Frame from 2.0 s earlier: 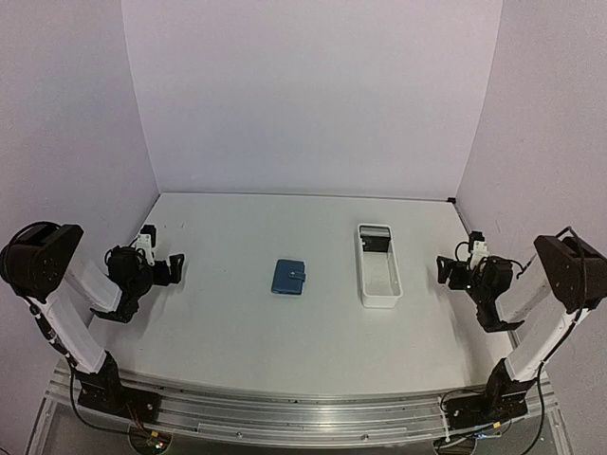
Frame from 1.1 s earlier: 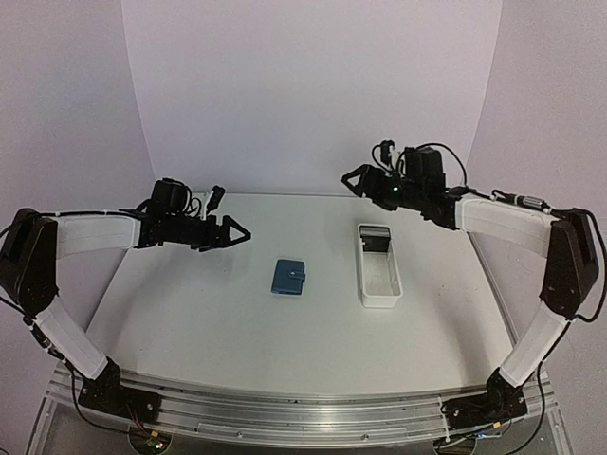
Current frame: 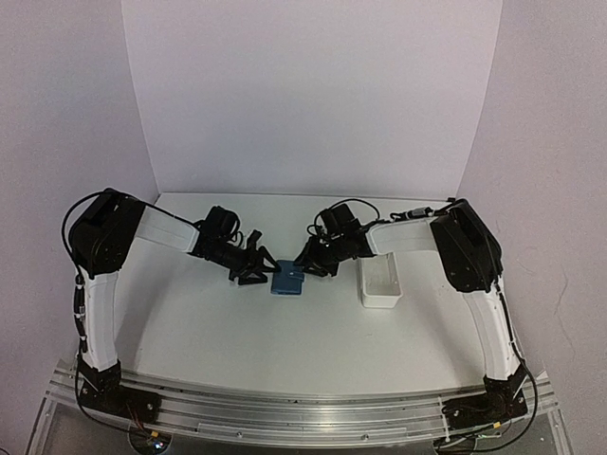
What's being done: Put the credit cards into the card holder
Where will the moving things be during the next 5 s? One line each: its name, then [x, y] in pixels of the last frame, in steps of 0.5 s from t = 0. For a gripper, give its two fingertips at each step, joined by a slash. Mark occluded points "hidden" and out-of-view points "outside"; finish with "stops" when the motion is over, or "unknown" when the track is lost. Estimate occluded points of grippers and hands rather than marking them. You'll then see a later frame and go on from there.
blue card holder: [288, 277] [283, 274] [277, 250] [278, 239] [278, 240] [278, 242] [270, 236] [265, 232] [270, 235] [282, 265] [276, 270]
robot's left gripper: [266, 280]/[279, 271] [278, 277]/[279, 276] [270, 241]/[271, 241] [271, 236]/[272, 236] [273, 238]/[274, 237] [274, 238]/[275, 238] [265, 232]/[266, 232] [260, 229]/[261, 229] [264, 228]/[264, 229] [256, 221]/[264, 232] [249, 228]/[259, 245]
robot's right gripper: [295, 264]/[303, 270] [290, 264]/[295, 269] [289, 223]/[304, 228] [276, 243]/[289, 244] [279, 239]/[288, 240] [290, 241]/[290, 241] [309, 249]/[315, 249] [285, 231]/[309, 221] [290, 238]/[300, 233] [293, 238]/[293, 238] [285, 250]/[285, 250]

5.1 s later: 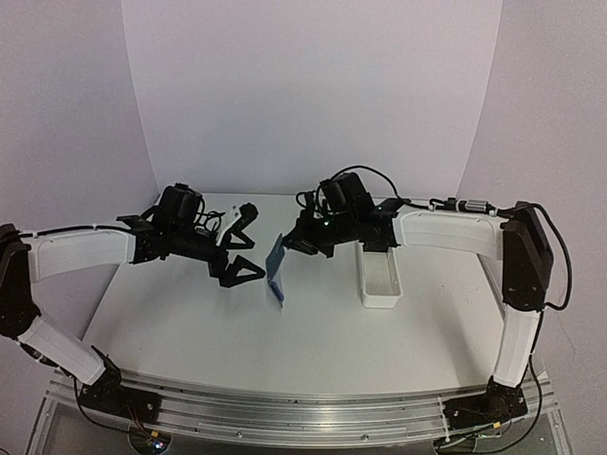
blue card holder: [275, 271] [269, 248] [270, 237] [259, 255] [252, 276] [254, 281] [263, 275] [258, 235] [253, 181] [256, 167] [255, 168]
robot's left gripper: [253, 245]/[263, 274] [264, 231]/[283, 267] [260, 223]/[273, 240] [259, 233]/[259, 234] [261, 269]/[261, 270] [258, 275]/[258, 277] [222, 226]/[233, 240] [218, 220]/[222, 223] [222, 201]/[218, 202] [227, 189]/[222, 191] [227, 190]/[222, 194]
robot's right gripper: [283, 243]/[283, 243] [274, 219]/[274, 219] [266, 213]/[266, 213] [267, 222]/[276, 227] [275, 260]/[289, 232] [268, 268]/[268, 267] [279, 270]/[279, 270] [266, 209]/[266, 209] [274, 177]/[274, 177] [280, 167]/[280, 167] [279, 167]/[279, 167]

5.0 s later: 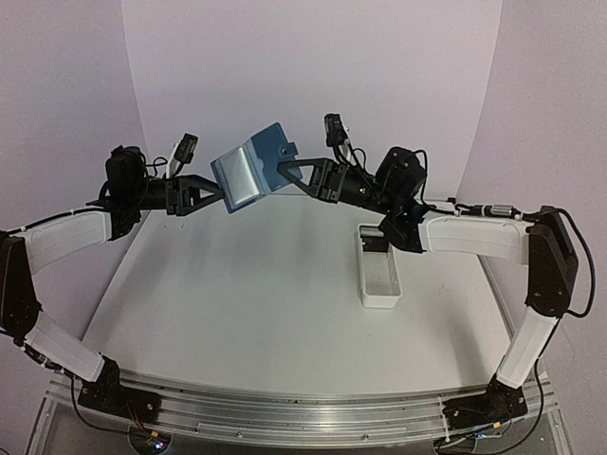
blue card holder: [255, 168] [255, 164] [253, 171] [254, 182] [263, 211] [267, 257] [274, 268] [278, 282] stops
robot's left gripper: [227, 190]/[222, 194] [226, 188]/[224, 190] [231, 188]/[229, 189] [233, 188]/[232, 188] [243, 220]/[244, 221] [245, 262]/[245, 263] [257, 264]/[257, 264] [258, 282]/[259, 282] [243, 278]/[251, 275] [233, 268]/[243, 266] [232, 231]/[248, 236]
robot's right gripper: [279, 167]/[279, 167] [280, 164]/[280, 164] [278, 167]/[278, 167] [268, 188]/[268, 188] [261, 238]/[276, 239] [285, 243]/[313, 246] [280, 241]/[289, 244] [285, 277]/[286, 278] [285, 276]/[287, 277] [271, 258]/[276, 259] [305, 179]/[327, 180]

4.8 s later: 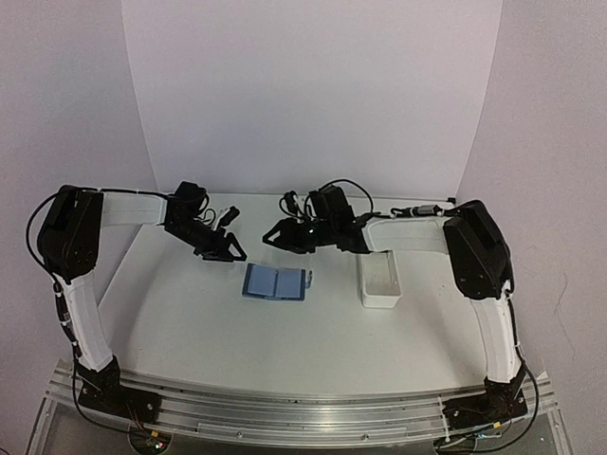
black credit card: hidden [376, 244] [376, 244] [376, 244] [376, 244] [376, 243] [376, 243] [375, 242] [374, 239] [373, 234] [371, 226]
robot's left gripper: [233, 259]/[245, 258] [232, 216]/[247, 226] [242, 208]/[257, 223] [243, 219]/[259, 231] stops
robot's right gripper: [265, 239]/[275, 241] [352, 168]/[379, 154] [378, 233]/[385, 201] [374, 240]/[374, 210] [373, 240]/[371, 210] [372, 240]/[369, 216] [372, 242]/[371, 227] [372, 237]/[372, 233] [370, 234]/[370, 234] [370, 233]/[370, 233] [370, 224]/[370, 224]

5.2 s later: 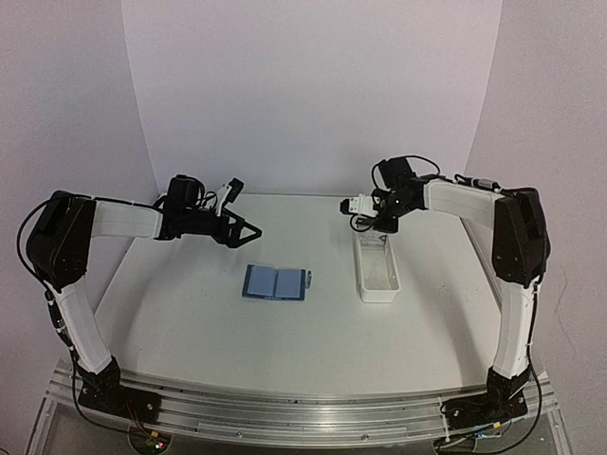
black credit card: [370, 222] [348, 183] [304, 150] [282, 144] [279, 149] [275, 157] [272, 165] [290, 222] [290, 258] [287, 269] [287, 272]
robot's left gripper: [244, 222]/[260, 234] [247, 221]/[261, 234] [261, 185]/[266, 196] [268, 165]/[266, 171] [272, 161]/[267, 166] [270, 162]/[270, 162] [271, 165]/[270, 165] [257, 216]/[261, 234] [256, 267]/[253, 290] [253, 265]/[256, 281] [231, 273]/[247, 262]
robot's right gripper: [370, 220]/[370, 220] [354, 171]/[354, 171] [305, 149]/[305, 149] [294, 141]/[294, 141] [290, 147]/[290, 147] [283, 161]/[283, 161] [279, 165]/[279, 165] [296, 220]/[296, 220] [295, 265]/[295, 265] [290, 262]/[290, 262] [291, 267]/[291, 267]

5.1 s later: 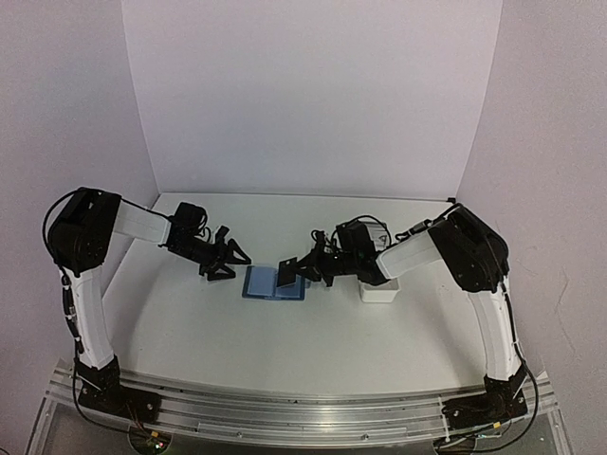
black credit card: [287, 272] [286, 274] [286, 273] [285, 270] [285, 273] [281, 275] [277, 278] [274, 281] [269, 280] [265, 279] [264, 279]
robot's left gripper: [235, 276]/[250, 263] [246, 283]/[254, 271] [254, 286]/[254, 285] [254, 286]/[254, 285] [254, 285]/[254, 285] [254, 285]/[254, 285] [253, 285]/[254, 284] [253, 285]/[254, 284] [253, 284]/[253, 283] [252, 283]/[256, 278] [253, 281]/[257, 276]
robot's right gripper: [291, 269]/[291, 269] [291, 271]/[291, 271] [291, 270]/[291, 270] [289, 265]/[289, 265] [291, 269]/[291, 269] [289, 271]/[289, 271] [283, 280]/[283, 280] [279, 278]/[279, 278] [272, 278]/[273, 278] [260, 274]/[271, 280] [251, 271]/[267, 281]

